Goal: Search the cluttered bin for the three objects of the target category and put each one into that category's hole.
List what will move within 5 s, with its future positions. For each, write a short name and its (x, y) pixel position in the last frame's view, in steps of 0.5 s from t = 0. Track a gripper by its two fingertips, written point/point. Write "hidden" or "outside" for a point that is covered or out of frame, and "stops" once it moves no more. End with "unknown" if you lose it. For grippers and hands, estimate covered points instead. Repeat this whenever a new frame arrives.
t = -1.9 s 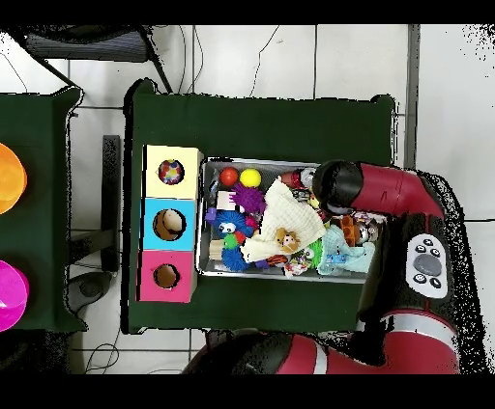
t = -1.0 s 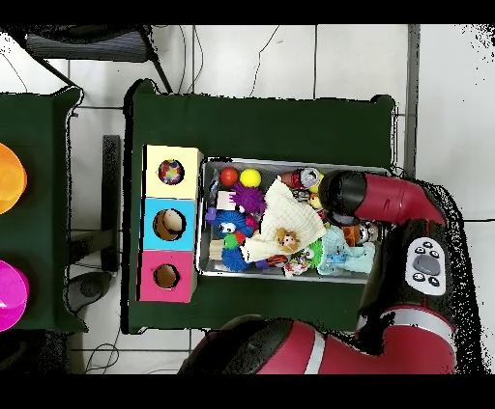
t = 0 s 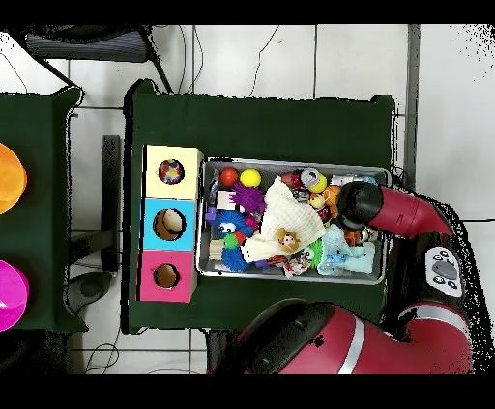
white cloth with colorful print: (370, 203) (375, 198) (373, 197) (370, 195) (358, 184) (334, 176) (298, 170) (236, 170) (193, 175) (183, 176) (189, 176)
gripper: (344, 208)/(359, 212) (352, 200)/(363, 204) (357, 195)/(363, 197) (353, 197)/(359, 198) (345, 195)/(351, 197) (334, 179)/(341, 182) (311, 167)/(318, 170) (277, 157)/(285, 160) (215, 163)/(222, 164) (164, 167)/(171, 169) (166, 163)/(173, 166)

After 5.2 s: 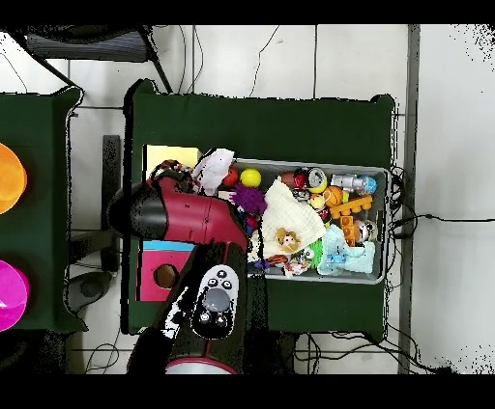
white cloth with colorful print: (192, 177) (200, 173) (198, 167) (185, 166) (174, 167) (170, 168) (171, 169) (174, 169) stops
gripper: (182, 169)/(189, 172) (188, 163)/(194, 166) (183, 157)/(190, 160) (169, 158)/(175, 161) (161, 161)/(167, 165) (158, 167)/(173, 174) (159, 167)/(174, 175) (156, 164)/(172, 172) (157, 157)/(172, 165) (169, 168)/(174, 170) (170, 185)/(175, 187)

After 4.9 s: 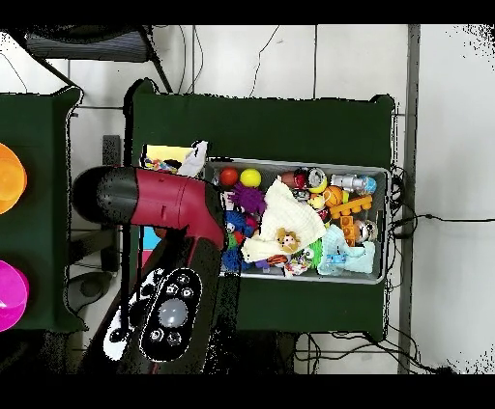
gripper: (169, 183)/(174, 186) (174, 186)/(179, 188) (178, 180)/(183, 182) (174, 175)/(179, 178) (171, 175)/(175, 178) (175, 175)/(179, 177) (177, 171)/(181, 174) (178, 169)/(183, 171) (167, 181)/(172, 183) (156, 190)/(161, 193) (159, 145)/(164, 148)

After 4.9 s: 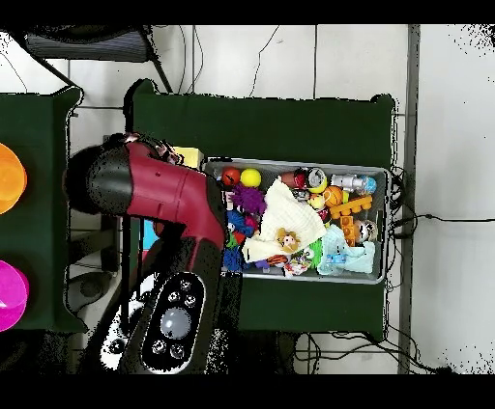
gripper: (157, 152)/(163, 155) (181, 102)/(187, 105) (185, 114)/(190, 117) (180, 139)/(185, 142) (180, 153)/(185, 156) (183, 152)/(187, 155) (182, 152)/(186, 155) (170, 151)/(174, 154) (169, 152)/(174, 154) (164, 165)/(168, 167) (162, 172)/(167, 174)

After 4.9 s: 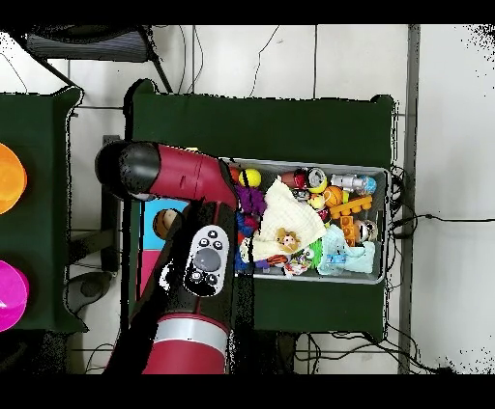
gripper: (162, 172)/(167, 174) (163, 169)/(167, 171) (163, 166)/(167, 168) (168, 171)/(173, 173) (170, 174)/(175, 176) (172, 168)/(177, 170) (175, 162)/(179, 165) (171, 163)/(175, 166) (164, 176)/(169, 178) stops

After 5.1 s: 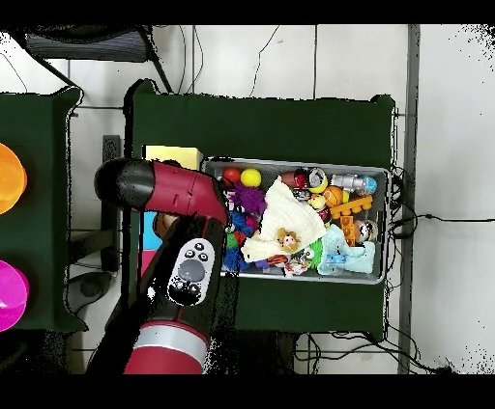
small brown plush animal: (288, 241) (288, 241) (288, 241) hidden hidden hidden (288, 241) (288, 241) hidden hidden (276, 253)
gripper: (167, 178)/(171, 180) (171, 170)/(176, 173) (183, 153)/(187, 156) (208, 157)/(212, 160) (237, 168)/(251, 178) (268, 190)/(281, 201) (302, 213)/(314, 223) (303, 234)/(314, 244) (289, 240)/(301, 249) (282, 240)/(295, 249) (277, 247)/(288, 257)

